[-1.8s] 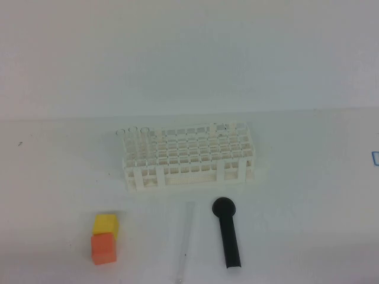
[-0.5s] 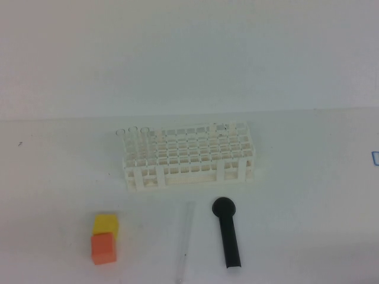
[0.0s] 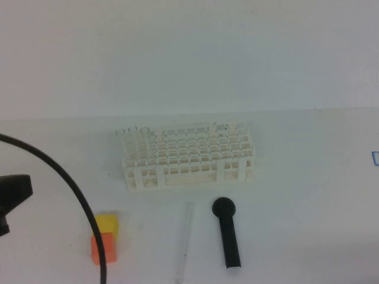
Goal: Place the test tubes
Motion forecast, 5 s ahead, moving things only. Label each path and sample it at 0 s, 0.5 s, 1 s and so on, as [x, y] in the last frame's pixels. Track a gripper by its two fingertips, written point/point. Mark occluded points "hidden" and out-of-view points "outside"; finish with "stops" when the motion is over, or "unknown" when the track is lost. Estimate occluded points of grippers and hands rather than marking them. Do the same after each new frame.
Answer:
clear glass test tube: [185, 243] [185, 243] [185, 243] [185, 243] [185, 243] [184, 243] [190, 234] [215, 186] [225, 130] [189, 175] [199, 209]
left gripper: [31, 191]/[30, 177] [61, 225]/[45, 224] [109, 240]/[86, 243] [174, 233]/[152, 233] [187, 259]/[162, 256] [186, 267]/[168, 264] [187, 259]/[176, 256] [209, 211]/[200, 204] [222, 158]/[213, 145] [194, 208]/[182, 199] [206, 243]/[194, 232]

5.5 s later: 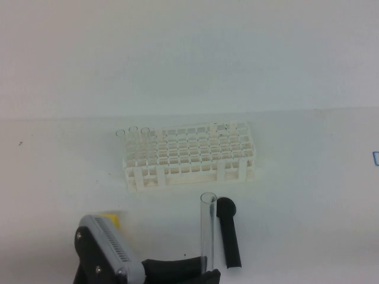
clear glass test tube: [208, 241] [205, 237] [207, 239] [223, 266] [231, 255] [229, 242] [224, 235] [229, 219] [289, 190] [365, 170] [364, 186]
left gripper: [218, 275]/[205, 262] [218, 270]/[207, 257] [221, 269]/[211, 258] [234, 283]/[223, 281] [241, 283]/[230, 273] [240, 278]/[229, 264] [238, 271]/[226, 256] [241, 273]/[232, 258] [228, 274]/[224, 259] [193, 268]/[189, 254] [140, 245]/[135, 235]
right gripper: outside outside outside [291, 264]/[291, 250] [261, 268]/[263, 229] [226, 249]/[228, 209] [197, 228]/[199, 203] [196, 202]/[197, 187] [255, 170]/[260, 148] [330, 148]/[339, 118] [326, 168]/[332, 141]

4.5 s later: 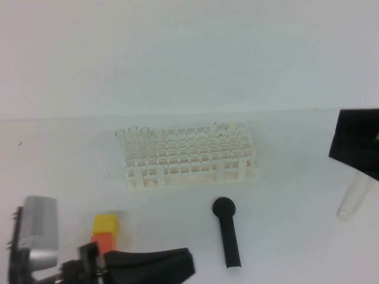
clear glass test tube: [365, 170] [364, 186] [362, 199] [363, 200] [353, 195] [333, 189] [312, 185] [291, 180] [242, 138] [181, 130] [164, 132]
left gripper: [193, 268]/[189, 254] [140, 245]/[135, 235] [97, 227]/[92, 220] [68, 226]/[61, 218] outside outside outside outside outside outside outside
right gripper: [330, 148]/[339, 118] [326, 168]/[332, 141] [323, 185]/[327, 160] [323, 190]/[326, 163] [311, 186]/[314, 161] [292, 176]/[296, 156] [274, 167]/[280, 151] [256, 157]/[263, 146] [224, 103]/[236, 97] [164, 95]/[175, 90] [147, 99]/[157, 94]

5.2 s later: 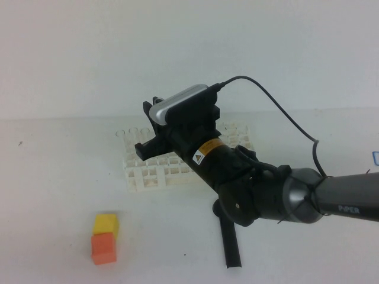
clear glass test tube: [163, 135] [160, 139] [159, 149] stops
right gripper: [145, 104]/[156, 99] [142, 109]/[152, 103] [139, 111]/[155, 102] [156, 83]/[182, 70] [252, 0]/[290, 0] outside outside outside outside outside outside

